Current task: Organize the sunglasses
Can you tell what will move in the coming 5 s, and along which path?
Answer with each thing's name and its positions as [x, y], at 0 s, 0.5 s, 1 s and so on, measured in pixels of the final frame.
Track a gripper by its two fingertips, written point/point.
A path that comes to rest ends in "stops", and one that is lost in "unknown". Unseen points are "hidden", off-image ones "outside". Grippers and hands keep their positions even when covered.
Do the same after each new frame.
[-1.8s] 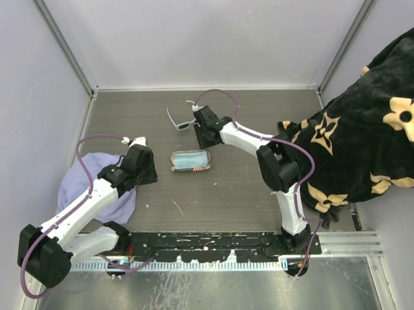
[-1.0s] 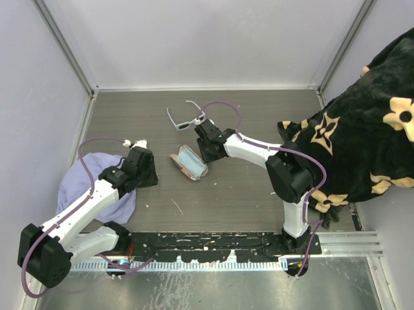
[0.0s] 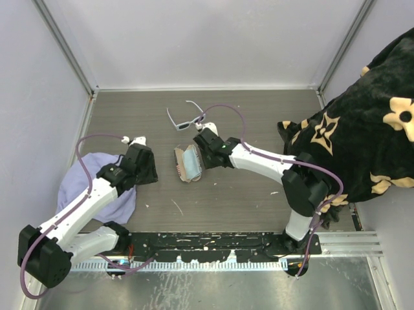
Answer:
white sunglasses: [187, 118] [187, 118] [187, 118] [187, 118] [187, 121] [187, 119] [188, 117] [193, 142] [181, 142] stops
robot's left gripper: [147, 177]/[156, 175] [154, 132]/[164, 129] [164, 117]/[173, 115] [165, 116]/[172, 114] [170, 120]/[172, 119] [169, 121]/[169, 120] [165, 129]/[166, 128] [167, 156]/[168, 155] [159, 160]/[159, 159] stops
robot's right gripper: [209, 163]/[215, 161] [220, 150]/[227, 148] [230, 162]/[237, 161] [231, 164]/[239, 163] [231, 165]/[239, 163] [233, 159]/[241, 159] [237, 149]/[245, 151] [222, 150]/[229, 153] [197, 154]/[205, 157] [186, 148]/[195, 152] [183, 150]/[191, 153]

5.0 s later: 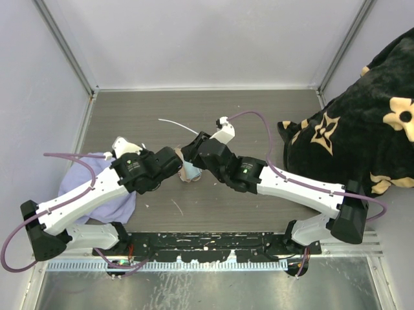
white sunglasses: [179, 142] [179, 143] [179, 143] [179, 143] [183, 147] [209, 149] [232, 151] [239, 150] [233, 151] [228, 155] [226, 161]
robot's left gripper: [156, 158]/[156, 158] [156, 158]/[157, 157] [155, 157]/[156, 157] [155, 157]/[156, 156] [149, 161]/[157, 150] [137, 161]/[153, 146] [140, 174]/[161, 171] [162, 181]/[181, 183] [180, 175]/[199, 177] [189, 169]/[209, 170] [198, 168]/[218, 170]
robot's right gripper: [182, 150]/[191, 153] [182, 150]/[190, 153] [182, 152]/[189, 154] [185, 152]/[188, 153] [187, 151]/[189, 152] [206, 149]/[209, 150] [248, 156]/[251, 157] [250, 154]/[252, 155] [243, 153]/[246, 154] [235, 157]/[238, 158] [231, 166]/[233, 166]

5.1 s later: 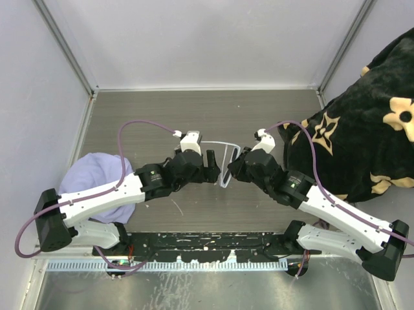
white sunglasses: [226, 162] [224, 165] [229, 164] [222, 171] [220, 171] [217, 170] [214, 169] [214, 167] [223, 166] [228, 170] [228, 172]
robot's left gripper: [199, 168]/[219, 170] [203, 168]/[223, 170] [177, 165]/[196, 170] [165, 158]/[187, 162] [172, 166]/[193, 170] [179, 168]/[199, 172] [187, 168]/[206, 173] [188, 170]/[207, 174] [170, 165]/[190, 166] [165, 169]/[180, 162] [172, 170]/[181, 165]
robot's right gripper: [229, 166]/[231, 166] [228, 169]/[230, 169] [236, 165]/[238, 164] [227, 172]/[229, 171] [225, 172]/[227, 171] [221, 172]/[223, 171] [214, 168]/[217, 168] [211, 170]/[213, 169] [225, 164]/[228, 164] [230, 171]/[232, 171] [229, 172]/[231, 171]

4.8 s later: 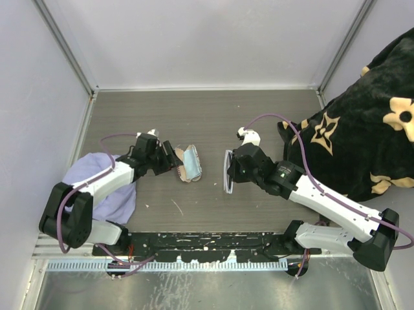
white sunglasses: [228, 172] [228, 172] [226, 172] [224, 172] [210, 176] [198, 178] [191, 179] stops
striped glasses case: [188, 163] [188, 163] [188, 164] [189, 165] [188, 175] [187, 181] stops
robot's left gripper: [170, 168]/[181, 163] [175, 168]/[181, 165] [177, 166]/[181, 165] [178, 167]/[181, 166] [175, 178]/[179, 177] [175, 181]/[179, 180] stops
robot's right gripper: [229, 172]/[231, 171] [228, 171]/[230, 171] [227, 172]/[229, 171] [224, 173]/[226, 172] [211, 175]/[213, 175] [196, 179]/[198, 179] [190, 178]/[192, 178] [188, 179]/[190, 179] [188, 181]/[190, 181] [188, 182]/[190, 182] [189, 180]/[193, 180]

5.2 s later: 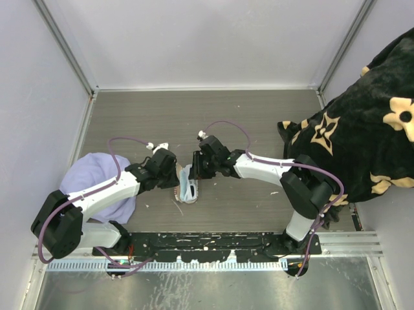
robot's left gripper: [174, 183]/[178, 182] [174, 183]/[178, 182] [174, 182]/[179, 181] [174, 182]/[181, 181] [174, 182]/[182, 181] [175, 181]/[185, 179] [176, 178]/[187, 176] stops
robot's right gripper: [189, 178]/[193, 178] [193, 179]/[195, 179] [195, 176]/[198, 175] [202, 178]/[205, 177] [200, 182]/[203, 182] [199, 183]/[202, 182] [201, 182]/[204, 182] [199, 176]/[204, 175] [195, 184]/[200, 183] stops

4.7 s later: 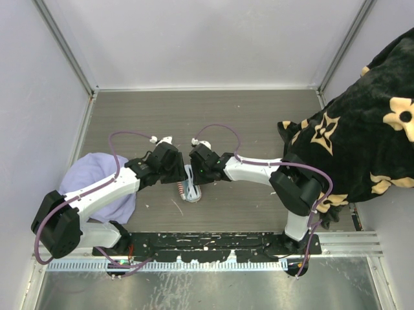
robot's right gripper: [194, 182]/[200, 181] [195, 181]/[200, 180] [195, 177]/[199, 176] [194, 176]/[197, 175] [195, 179]/[199, 178] [194, 180]/[200, 179] [194, 176]/[199, 175] [202, 174]/[206, 173] [199, 181]/[203, 180] stops

